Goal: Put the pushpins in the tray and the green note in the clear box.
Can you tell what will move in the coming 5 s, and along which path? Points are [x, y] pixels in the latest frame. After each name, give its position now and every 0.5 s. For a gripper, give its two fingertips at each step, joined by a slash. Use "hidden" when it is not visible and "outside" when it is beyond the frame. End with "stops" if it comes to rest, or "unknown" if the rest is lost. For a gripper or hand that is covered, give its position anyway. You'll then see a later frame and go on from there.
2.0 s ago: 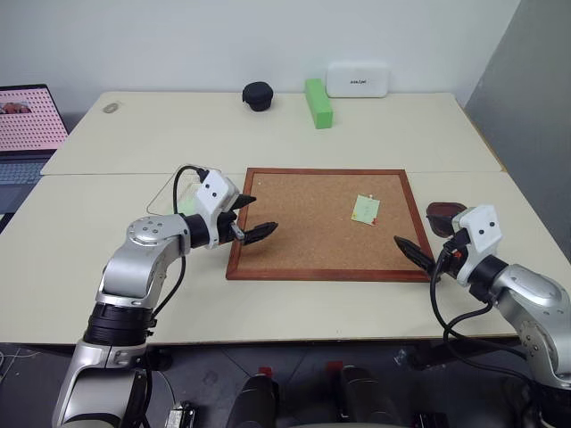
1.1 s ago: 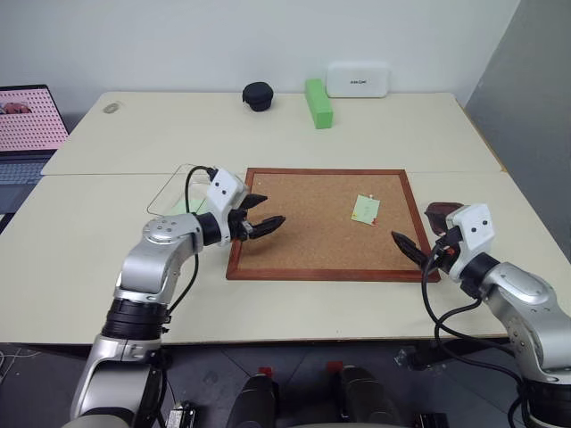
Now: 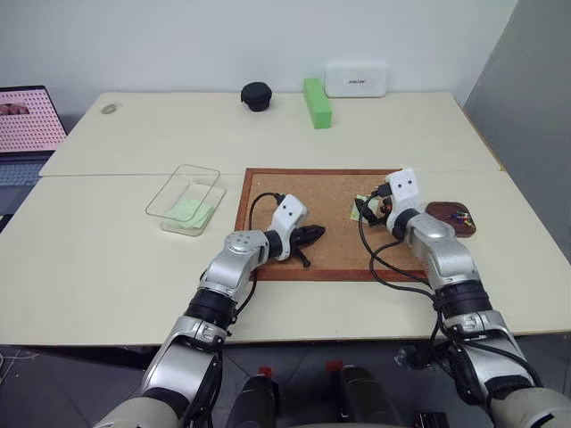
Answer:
right gripper: [355, 199]/[384, 188] [353, 198]/[377, 190] [364, 196]/[374, 193] [367, 196]/[372, 194] [365, 192]/[369, 190] [385, 192]/[389, 190] [441, 208]/[445, 206] [440, 211]/[445, 210] [430, 210]/[456, 203] [402, 216]/[427, 207] [374, 222]/[398, 211]

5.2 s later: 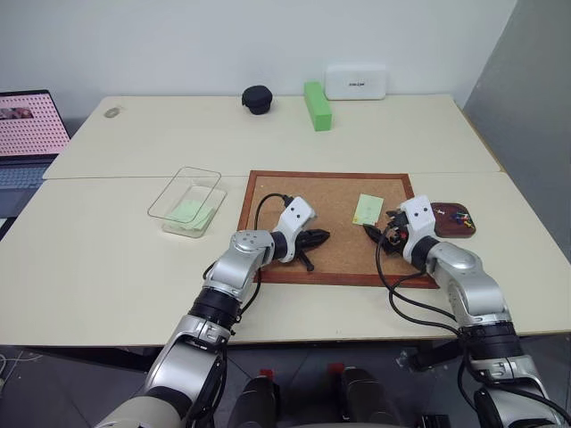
right gripper: [363, 225]/[386, 212] [366, 224]/[383, 214] [369, 223]/[382, 216] [371, 221]/[381, 216] [369, 219]/[379, 212] [367, 222]/[373, 217] [376, 221]/[379, 219] [409, 218]/[412, 215] [442, 214]/[445, 211] [436, 218]/[458, 208] [400, 221]/[433, 203]

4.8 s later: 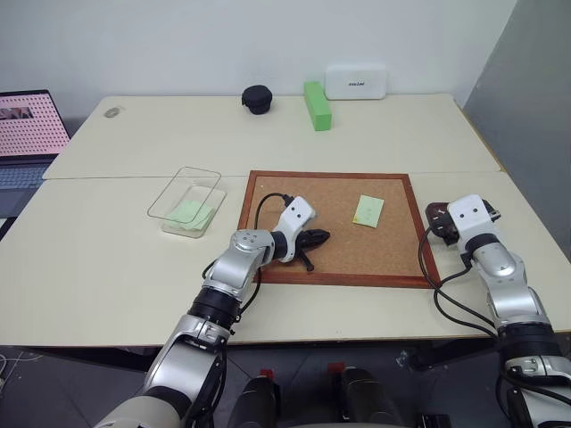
green note: [368, 211] [369, 211] [369, 211] [367, 209] [369, 203] [377, 189] [383, 188] [366, 193] [344, 196] [341, 197] [337, 198]
left gripper: [330, 235]/[328, 232] [332, 235]/[330, 233] [332, 235]/[330, 233] [331, 235]/[329, 233] [332, 235]/[331, 233] [334, 235]/[332, 233] [340, 214]/[328, 210] [355, 200]/[338, 197] [357, 197]/[346, 195] [350, 197]/[343, 195] [343, 197]/[339, 195]
right gripper: [432, 221]/[467, 204] [353, 220]/[383, 202] [338, 218]/[362, 205] [348, 214]/[354, 210] [352, 207]/[356, 204] [359, 193]/[363, 190] [365, 198]/[368, 195] [350, 211]/[353, 207] [329, 217]/[333, 213] stops

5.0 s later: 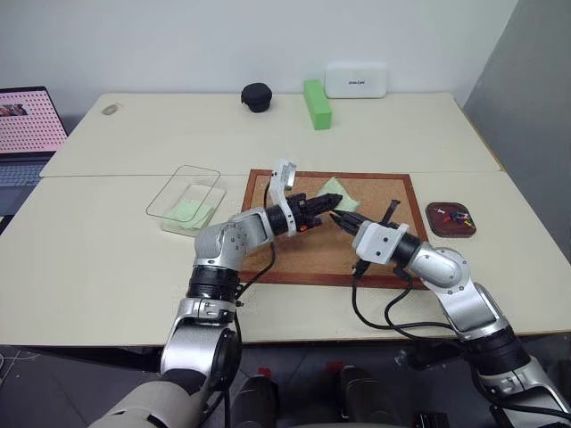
green note: [337, 198] [345, 205] [380, 218] [377, 223] [372, 229] stops
left gripper: [343, 197]/[339, 195] [351, 202]/[347, 201] [389, 216]/[385, 213] [385, 220]/[382, 218] [380, 226]/[377, 223] stops
right gripper: [330, 214]/[334, 210] [375, 185]/[378, 181] [448, 210]/[452, 208] [447, 211]/[452, 209] [444, 211]/[459, 207] [444, 210]/[464, 205] [437, 222]/[465, 210] [434, 221]/[462, 210] [446, 205]/[476, 208] [459, 190]/[490, 205] [459, 189]/[493, 203]

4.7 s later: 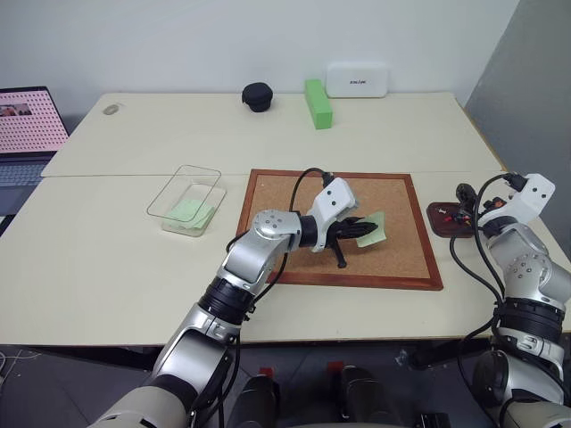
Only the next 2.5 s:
green note: [369, 229] [369, 229] [355, 215] [311, 173] hidden [194, 209]
left gripper: [377, 226]/[375, 224] [377, 226]/[375, 224] [362, 212]/[359, 209] [265, 172]/[261, 170] [186, 174]/[173, 176] [185, 165]/[159, 169]
right gripper: [462, 186]/[493, 204] [457, 191]/[492, 202] [436, 196]/[474, 196] [359, 208]/[389, 185] [318, 221]/[343, 190] [316, 220]/[342, 189]

